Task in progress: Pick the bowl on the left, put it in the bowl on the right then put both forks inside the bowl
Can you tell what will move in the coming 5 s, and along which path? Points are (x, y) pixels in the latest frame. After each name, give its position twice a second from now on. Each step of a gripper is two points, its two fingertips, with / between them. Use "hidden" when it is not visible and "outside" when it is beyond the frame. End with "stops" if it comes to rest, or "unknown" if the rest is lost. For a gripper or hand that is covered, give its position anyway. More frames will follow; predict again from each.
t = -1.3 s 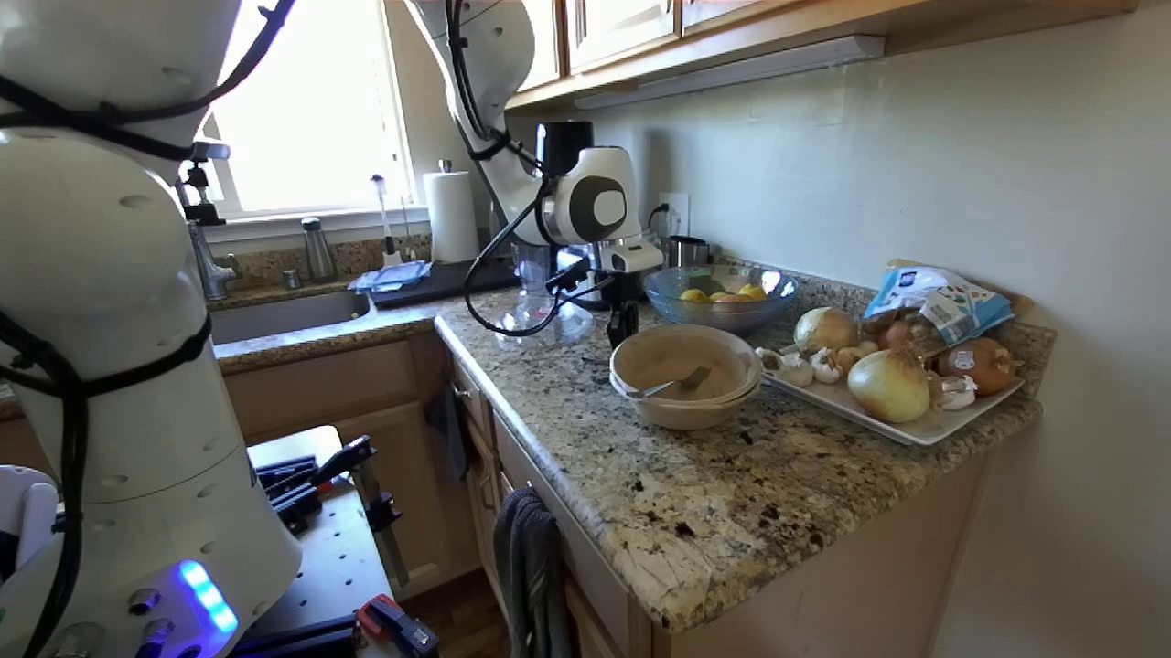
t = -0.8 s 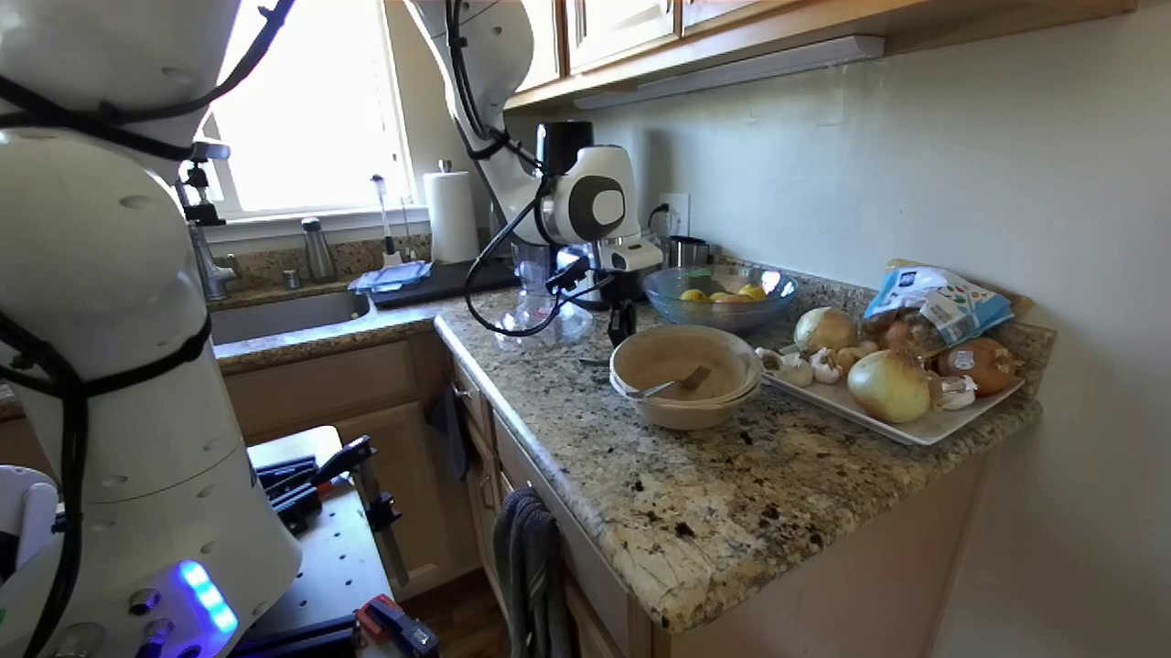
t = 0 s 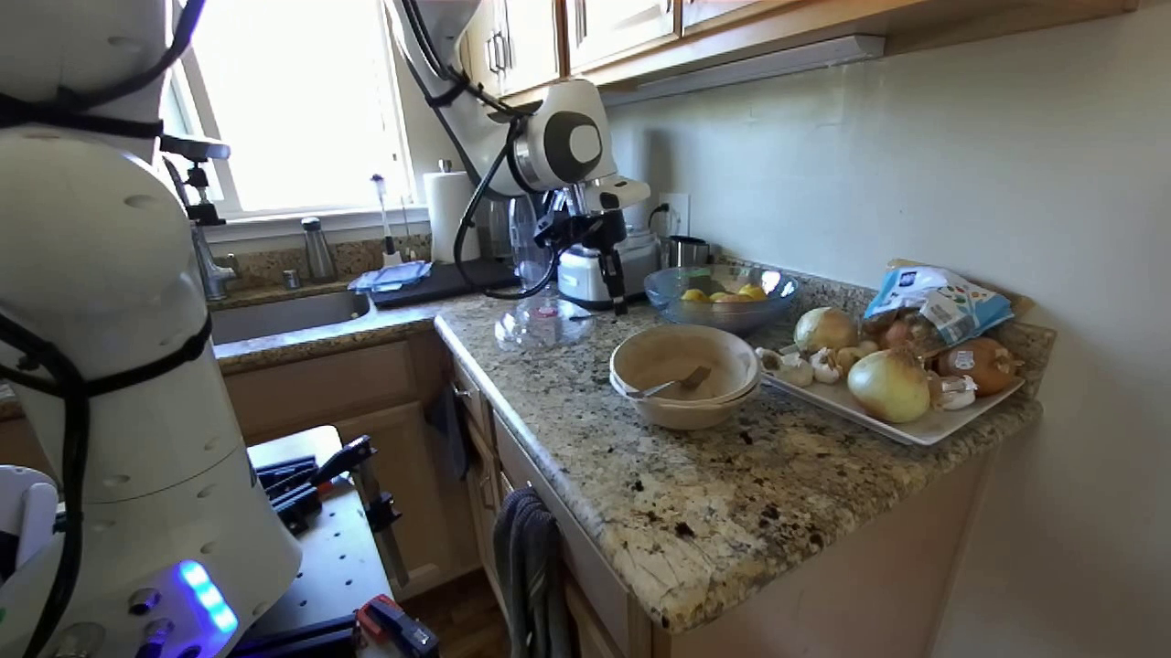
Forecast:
metal fork: (628, 313) (633, 292) (643, 304) (646, 328) (642, 336) (656, 321) (658, 321) (667, 330) (682, 348) (678, 355) (668, 358)
gripper: (622, 311)/(622, 310) (624, 287)/(623, 286) (640, 300)/(640, 298) (636, 335)/(637, 334) (632, 337)/(633, 335) (649, 322)/(650, 320) (651, 321)/(652, 319) (659, 328)/(660, 326) (675, 350)/(676, 348) (669, 353)/(671, 351) (662, 356)/(663, 354)

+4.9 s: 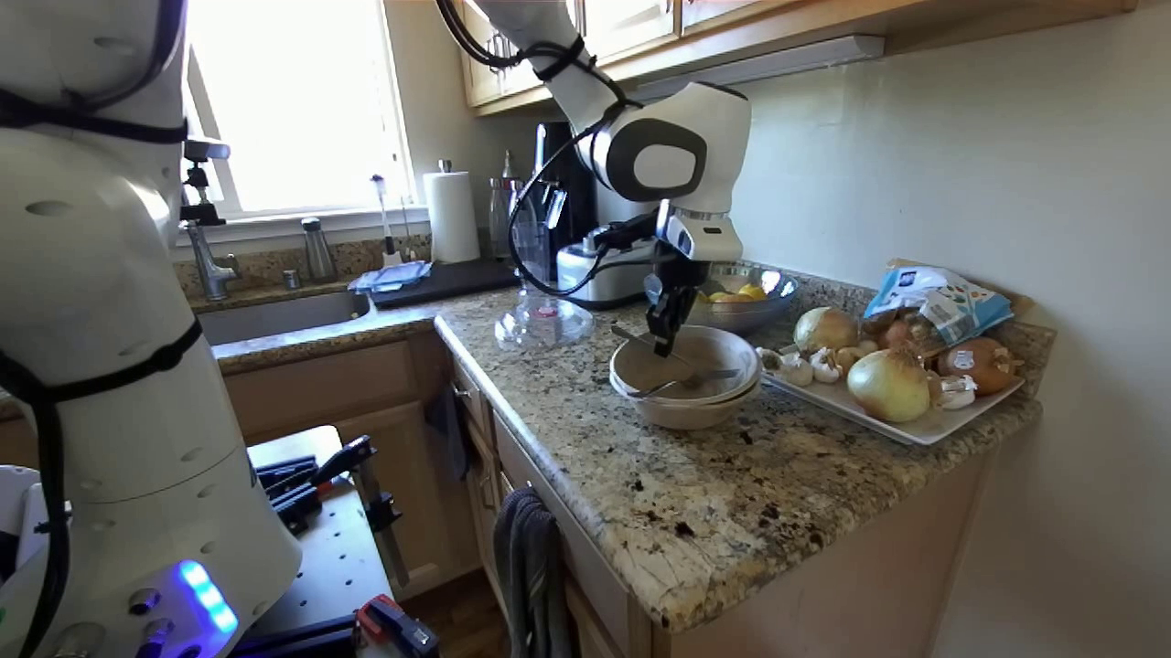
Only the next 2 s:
gripper: (664, 355)/(665, 353) (648, 359)/(650, 357) (641, 361)/(654, 350) (644, 347)/(666, 325) (665, 324)/(673, 301)

